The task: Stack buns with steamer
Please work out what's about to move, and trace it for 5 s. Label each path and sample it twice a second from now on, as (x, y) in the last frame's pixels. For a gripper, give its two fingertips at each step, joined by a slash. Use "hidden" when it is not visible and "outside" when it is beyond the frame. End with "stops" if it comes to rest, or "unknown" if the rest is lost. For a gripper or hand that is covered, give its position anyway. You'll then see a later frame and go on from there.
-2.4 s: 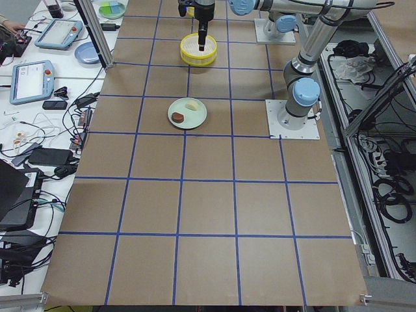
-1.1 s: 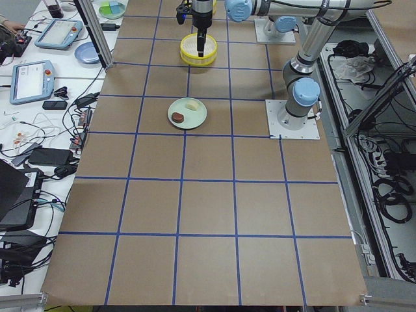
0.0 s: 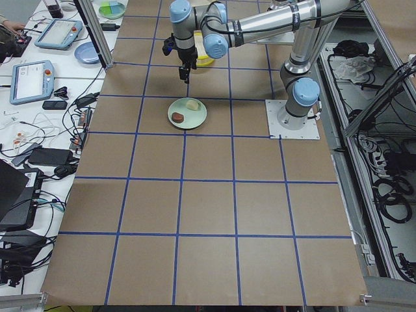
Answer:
pale yellow bun: (192, 105) (192, 105) (192, 105) (192, 105) (189, 100) (186, 94) (185, 91) hidden hidden hidden hidden
robot's left gripper: (188, 84)/(194, 71) (189, 97)/(196, 84) (188, 107)/(194, 96) (190, 109)/(194, 98) (191, 108)/(194, 101) (190, 104)/(190, 102) (183, 78)/(183, 76) (190, 48)/(190, 47) (199, 45)/(198, 44) (203, 50)/(202, 45) (202, 52)/(198, 38)
robot's right gripper: outside outside outside outside outside outside outside outside outside outside (197, 2)/(197, 1)

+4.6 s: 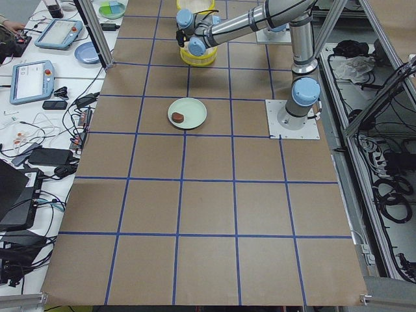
brown bun: (177, 117) (177, 117) (177, 117) (177, 117) (177, 117) (177, 117) (177, 117) (177, 117) (176, 111) (179, 80) (182, 50)
yellow steamer tier: (196, 3) (197, 15) (198, 26) (198, 36) stops
robot's left gripper: (203, 50)/(201, 43) (200, 52)/(197, 38) (185, 71)/(185, 58) (175, 94)/(179, 81) (174, 107)/(180, 95) (174, 115)/(182, 102) (175, 120)/(183, 108) (177, 121)/(183, 113) (177, 114)/(179, 112) (176, 80)/(177, 78) (184, 50)/(184, 48)
robot's right gripper: outside (198, 3)/(198, 2) (197, 17)/(197, 16) (197, 27)/(197, 27) (196, 29)/(196, 28) (196, 31)/(196, 28) (191, 18)/(190, 9) outside outside stops

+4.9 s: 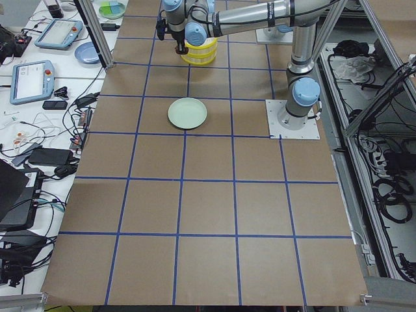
brown bun: (182, 50) hidden hidden hidden hidden (200, 40) stops
robot's left gripper: (183, 54)/(183, 52) (193, 36)/(193, 34) (201, 37)/(201, 36) (202, 41)/(200, 34) (203, 43)/(199, 28) (197, 42)/(194, 28) (185, 51)/(185, 37) (185, 55)/(187, 43) (193, 50)/(195, 38) (195, 50)/(197, 38) (197, 51)/(199, 38)

